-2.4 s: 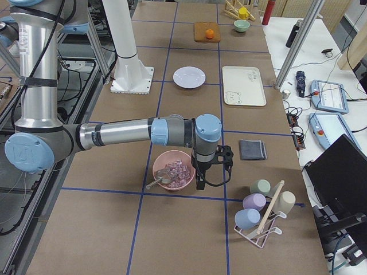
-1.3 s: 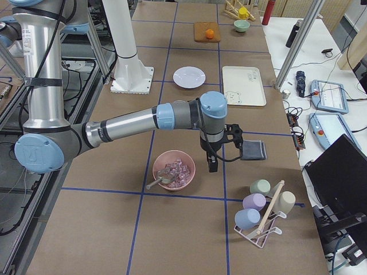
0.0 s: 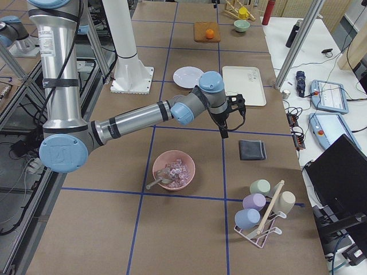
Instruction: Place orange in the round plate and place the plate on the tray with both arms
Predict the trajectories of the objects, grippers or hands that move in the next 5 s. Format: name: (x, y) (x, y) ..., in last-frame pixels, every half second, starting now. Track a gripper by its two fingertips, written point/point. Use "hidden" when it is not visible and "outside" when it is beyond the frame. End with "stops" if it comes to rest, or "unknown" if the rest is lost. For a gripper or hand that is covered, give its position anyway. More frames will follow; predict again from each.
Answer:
orange: (210, 34) (210, 34) (210, 34) (211, 34) (213, 33) (215, 33) (208, 45) (199, 60) (191, 74) (191, 76) hidden
robot's left gripper: (219, 6)/(215, 10) (215, 19)/(212, 24) (213, 29)/(210, 34) (212, 33)/(209, 38) (211, 34)/(209, 38) (215, 34)/(213, 37) (214, 43)/(214, 47) (201, 61)/(201, 66) (192, 73)/(192, 80) (192, 73)/(191, 81) (203, 58)/(202, 65)
robot's right gripper: (223, 121)/(226, 137) (219, 117)/(220, 132) (219, 117)/(220, 132) (219, 117)/(220, 132) (219, 117)/(220, 132) (219, 117)/(220, 131) (220, 114)/(222, 129) (220, 113)/(222, 128) (221, 113)/(222, 128) (221, 112)/(222, 127) (222, 101)/(221, 116)

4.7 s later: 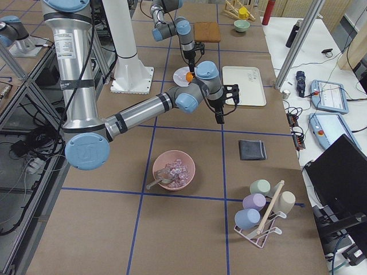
orange: (191, 77) hidden hidden (191, 77) (191, 77) (191, 77) (192, 76) (194, 75) (196, 73) (204, 63) (223, 67)
round white plate: (189, 77) (189, 77) (189, 77) (189, 77) (189, 77) (189, 77) (190, 76) (192, 75) (194, 73) (201, 63) (220, 67)
robot's left gripper: (194, 69)/(193, 77) (211, 46)/(210, 54) (226, 18)/(224, 26) (222, 2)/(220, 8) outside outside outside outside outside stops
robot's right gripper: (222, 108)/(223, 123) (220, 94)/(218, 110) (211, 80)/(205, 94) (194, 74)/(189, 87) (180, 73)/(175, 86) (178, 77)/(172, 89) (183, 79)/(178, 88) (184, 81)/(182, 84) (188, 77)/(187, 78) (195, 67)/(194, 68) (210, 64)/(210, 65)

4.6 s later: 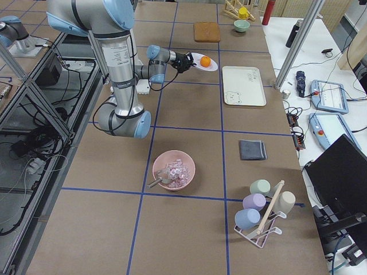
orange: (205, 61) (226, 68) (246, 74) (251, 77) (251, 80) stops
round white plate: (202, 62) (223, 67) (243, 73) (248, 77) (247, 80) stops
robot's right gripper: (196, 66)/(196, 66) (214, 65)/(214, 66) (236, 74)/(236, 75) (240, 79)/(240, 79) (239, 75)/(234, 82) (236, 76)/(229, 87) (241, 87)/(239, 99) (249, 122)/(254, 136) (238, 154)/(246, 172) (219, 161)/(224, 180) (215, 165)/(220, 184)

